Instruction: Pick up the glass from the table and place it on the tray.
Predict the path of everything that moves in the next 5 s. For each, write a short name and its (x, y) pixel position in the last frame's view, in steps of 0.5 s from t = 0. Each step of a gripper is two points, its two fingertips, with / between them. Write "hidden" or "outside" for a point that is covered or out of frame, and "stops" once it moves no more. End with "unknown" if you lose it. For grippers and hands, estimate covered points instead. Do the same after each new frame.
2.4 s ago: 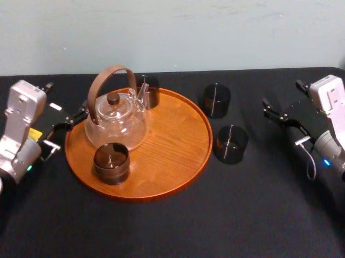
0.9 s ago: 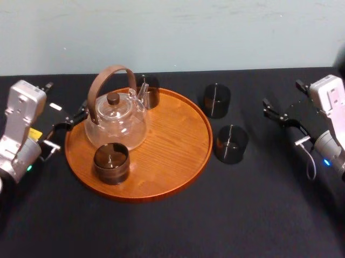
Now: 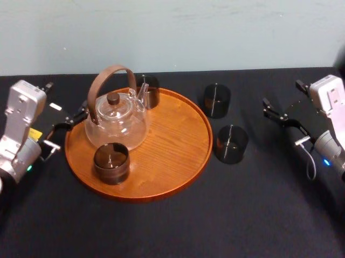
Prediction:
robot's right gripper: (266, 102)/(297, 86) (267, 109)/(296, 94) (265, 134)/(291, 116) (258, 149)/(282, 130) (241, 153)/(263, 133) (230, 159)/(251, 138) (231, 159)/(252, 139) (227, 158)/(247, 138) (222, 153)/(243, 134) (218, 150)/(238, 132) (217, 150)/(237, 132)

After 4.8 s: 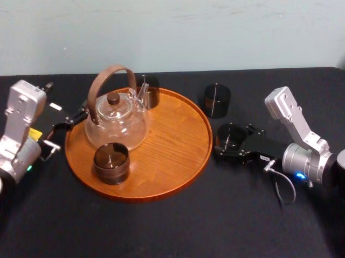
dark tinted glass: (230, 142) (230, 142) (231, 141) (236, 127) (229, 118) (219, 110) (198, 111) (183, 112) (179, 113) (177, 114) (178, 117)
robot's right gripper: (217, 150)/(237, 132) (218, 149)/(236, 132) (218, 149)/(236, 132) (223, 134)/(242, 118) (223, 123)/(241, 105) (206, 120)/(223, 101) (186, 121)/(202, 101) (171, 121)/(187, 102) (165, 121)/(181, 103) (165, 123)/(181, 105) (165, 125)/(181, 107)

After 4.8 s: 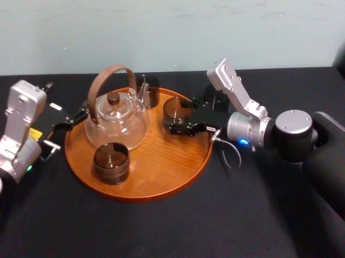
dark tinted glass: (177, 116) (178, 119) (178, 121) (177, 122) stops
robot's right gripper: (165, 124)/(181, 106) (165, 127)/(181, 109) (165, 129)/(181, 111) (165, 130)/(182, 110) (165, 130)/(182, 110) (175, 128)/(192, 108) (193, 131)/(210, 111) (211, 132)/(229, 114) (227, 121)/(246, 105) (222, 115)/(242, 102) (214, 112)/(233, 99)

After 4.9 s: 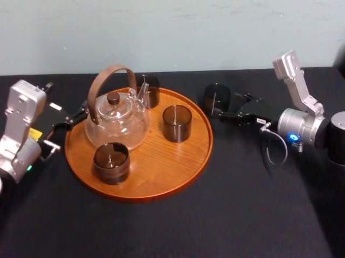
robot's right gripper: (216, 113)/(235, 100) (213, 111)/(232, 98) (219, 111)/(239, 99) (218, 108)/(238, 97) (211, 110)/(232, 98) (207, 109)/(227, 97) (206, 106)/(227, 94) (202, 105)/(222, 93) (201, 105)/(221, 93) (202, 104)/(220, 94) (204, 102)/(222, 91)

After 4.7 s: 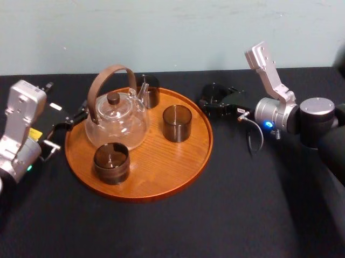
dark tinted glass: (214, 100) (220, 105) (226, 111) (220, 123) (204, 134) (190, 139) (180, 139) (174, 140) (171, 142) (170, 147) (169, 152)
robot's right gripper: (202, 104)/(220, 94) (208, 102)/(226, 91) (219, 113)/(236, 100) (209, 132)/(224, 114) (194, 147)/(207, 126) (179, 149)/(192, 128) (167, 148)/(180, 127) (162, 150)/(175, 129) (160, 152)/(172, 131) (159, 160)/(170, 138) (158, 163)/(170, 141)

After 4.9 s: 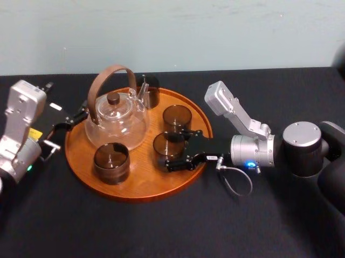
robot's right gripper: (158, 162)/(170, 141) (158, 163)/(169, 142) (157, 163)/(169, 142) (158, 163)/(169, 142) (158, 167)/(171, 144) (158, 166)/(171, 143) (163, 169)/(176, 146) (185, 168)/(198, 146) (211, 151)/(225, 131) (229, 102)/(251, 89) (244, 85)/(271, 77)

